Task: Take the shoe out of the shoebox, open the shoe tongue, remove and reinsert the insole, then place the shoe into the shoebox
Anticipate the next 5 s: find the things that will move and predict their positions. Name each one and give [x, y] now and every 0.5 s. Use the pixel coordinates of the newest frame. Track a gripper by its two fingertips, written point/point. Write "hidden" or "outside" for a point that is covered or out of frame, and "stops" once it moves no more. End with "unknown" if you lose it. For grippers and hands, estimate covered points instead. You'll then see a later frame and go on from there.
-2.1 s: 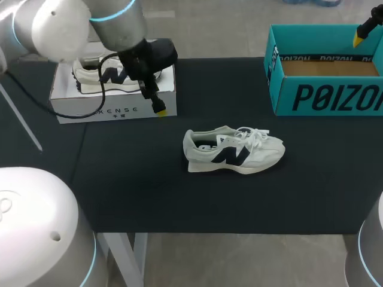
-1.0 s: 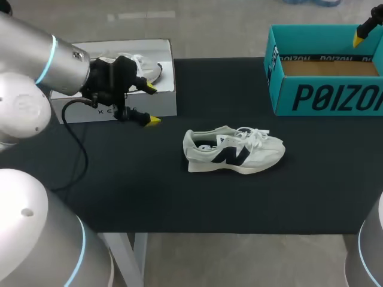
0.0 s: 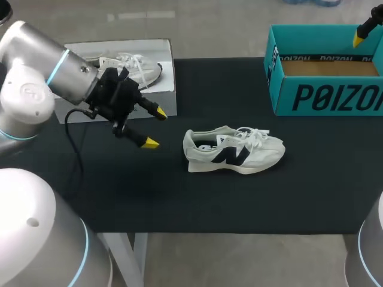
robot's left gripper: [164, 120]/[157, 144] [174, 133]/[171, 153] [171, 141]/[173, 162] [177, 142]/[178, 162] [186, 140]/[188, 160] [196, 144]/[196, 164] [199, 147]/[199, 165] stops
robot's right gripper: [354, 46]/[382, 56] [354, 46]/[382, 56] [354, 46]/[382, 56] [354, 46]/[382, 56] [354, 46]/[382, 56] [354, 46]/[382, 56] [354, 46]/[382, 56] [352, 49]/[379, 58] [291, 93]/[322, 92] [281, 91]/[314, 87] [250, 110]/[281, 104]

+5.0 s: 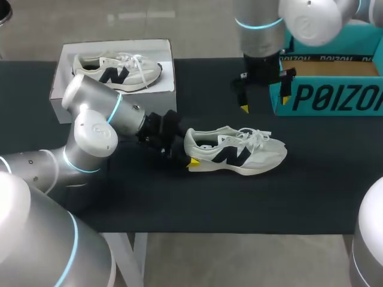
robot's right gripper: [250, 110]/[281, 104] [224, 126]/[255, 122] [216, 137]/[244, 130] [227, 142]/[254, 135] [233, 131]/[249, 129] [243, 134]/[244, 134] [258, 130]/[259, 130] [268, 142]/[269, 142] [261, 142]/[274, 147] [239, 119]/[269, 124] [219, 131]/[247, 123]

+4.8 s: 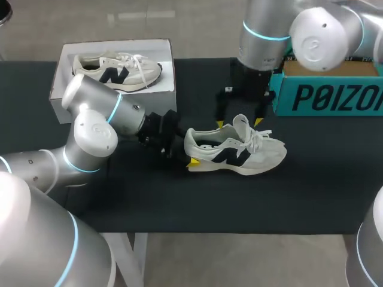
robot's right gripper: [221, 128]/[251, 125] [218, 133]/[241, 118] [222, 125]/[226, 118] [224, 134]/[224, 134] [227, 139]/[227, 139] [228, 142]/[228, 142] [226, 143]/[226, 143] [224, 147]/[224, 147] [226, 145]/[226, 145] [224, 146]/[225, 143] [224, 156]/[225, 146]

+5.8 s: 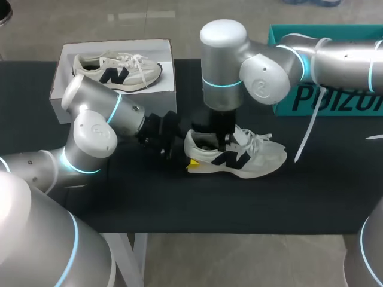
black insole with white logo: [234, 155] [234, 153] [236, 147] [232, 137] [229, 128] [226, 120] [225, 110] [225, 100] [224, 90] [231, 88] [238, 88]
robot's right gripper: [225, 158]/[225, 157] [226, 150]/[226, 150] [232, 137]/[232, 136] [229, 126]/[229, 126] [218, 112]/[218, 112] [224, 104]/[225, 104] [218, 89]/[218, 89] [217, 66]/[218, 65] [231, 75]/[232, 75] [246, 78]/[246, 78] [245, 81]/[246, 81]

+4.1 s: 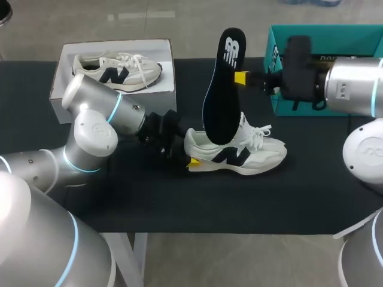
black insole with white logo: [224, 88] [232, 88] [240, 88] [258, 100] [262, 104] [257, 99] [254, 96] stops
robot's left gripper: [199, 147]/[199, 164] [199, 147]/[199, 164] [199, 147]/[199, 164] [199, 147]/[199, 164] [199, 147]/[199, 164] [199, 147]/[199, 164] [199, 147]/[199, 164] [198, 145]/[198, 165] [198, 138]/[195, 158] [198, 136]/[195, 156] [195, 132]/[194, 151]
robot's right gripper: [235, 77]/[235, 77] [248, 78]/[248, 77] [250, 76]/[250, 76] [271, 83]/[272, 82] [274, 88]/[274, 88] [264, 83]/[265, 83] stops

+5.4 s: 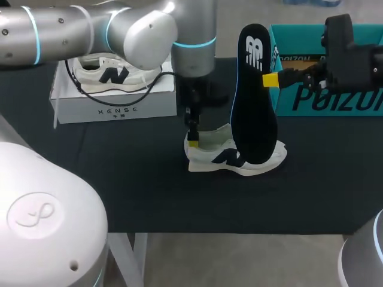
white sneaker with black logo: [235, 151] [235, 151] [235, 151] [235, 151] [235, 151] [235, 151] [235, 150] [234, 149] [232, 147] [227, 139] [224, 130]
robot's left gripper: [195, 126]/[194, 146] [192, 126]/[191, 146] [192, 126]/[191, 147] [200, 123]/[200, 144] [206, 117]/[206, 137] [221, 118]/[222, 137] [225, 129]/[226, 139] [223, 135]/[223, 135] [224, 134]/[224, 134] [218, 121]/[218, 121] [224, 117]/[223, 117]

